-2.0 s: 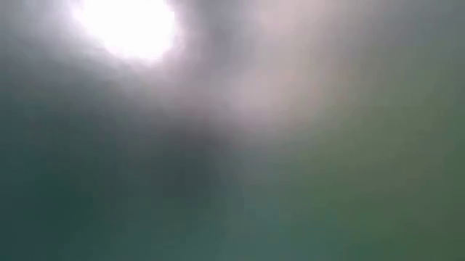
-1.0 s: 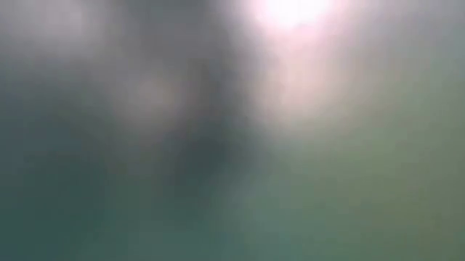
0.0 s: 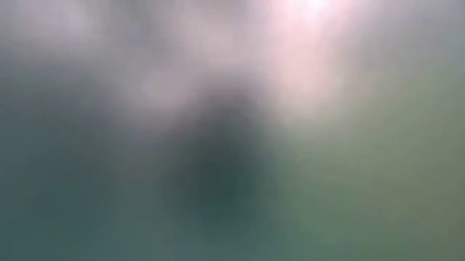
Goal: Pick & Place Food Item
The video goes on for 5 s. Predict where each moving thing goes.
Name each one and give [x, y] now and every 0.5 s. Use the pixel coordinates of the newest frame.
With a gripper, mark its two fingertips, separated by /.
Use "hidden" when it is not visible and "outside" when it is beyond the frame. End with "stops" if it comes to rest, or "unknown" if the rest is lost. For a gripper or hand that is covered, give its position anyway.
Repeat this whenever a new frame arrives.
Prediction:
robot's left gripper: [196, 84]/[236, 57] [191, 23]/outside [89, 38]/[129, 8] outside outside outside outside outside outside outside outside

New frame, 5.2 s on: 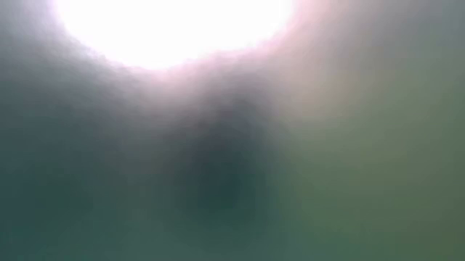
robot's left gripper: outside outside outside outside outside/[54, 17] [3, 113]/[69, 102] outside/[72, 133] outside/[89, 130] outside/[68, 41] outside/[24, 23] outside

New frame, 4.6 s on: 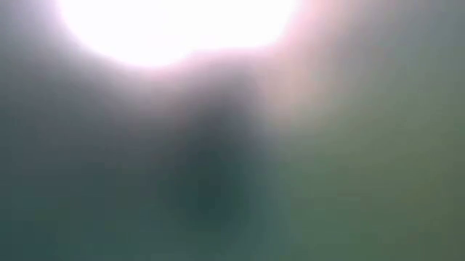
robot's left gripper: outside/[10, 24] outside outside outside outside/[23, 95] [27, 85]/[68, 81] outside/[2, 111] outside/[3, 150] [11, 161]/[56, 152] [95, 162]/[126, 148] [113, 155]/[142, 143]

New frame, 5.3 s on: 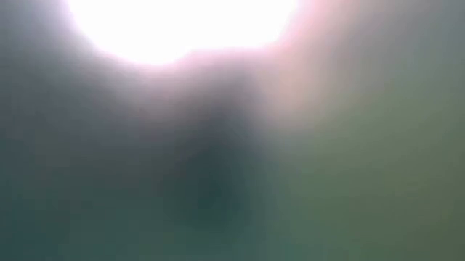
robot's left gripper: [95, 133]/[125, 123] [76, 133]/[83, 136] [78, 124]/[74, 131] [74, 135]/[64, 158] [69, 142]/[49, 169] [74, 144]/[57, 169] [85, 148]/[74, 173] [88, 151]/[80, 173] [84, 162]/[82, 168] [84, 164]/[84, 164] [67, 166]/[67, 166]

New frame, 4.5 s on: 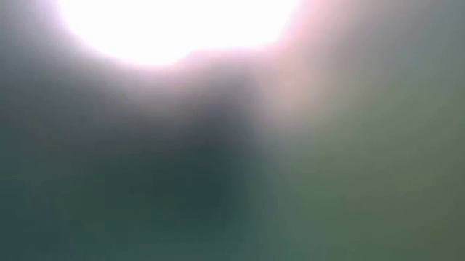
robot's left gripper: [84, 164]/[84, 164] [67, 166]/[67, 166] [40, 162]/[40, 162] [24, 167]/[24, 167] [18, 167]/[18, 167] [17, 168]/[22, 166] [20, 151]/[27, 144] [56, 125]/[63, 120] [72, 132]/[87, 123] [71, 149]/[83, 150] [67, 165]/[78, 169]

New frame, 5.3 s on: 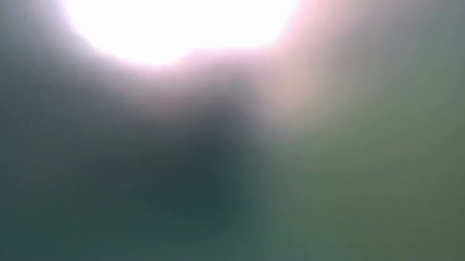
robot's left gripper: [65, 167]/[75, 170] [64, 168]/[72, 170] [44, 154]/[51, 155] [65, 89]/[78, 78] [85, 41]/[114, 17] outside outside outside outside outside outside

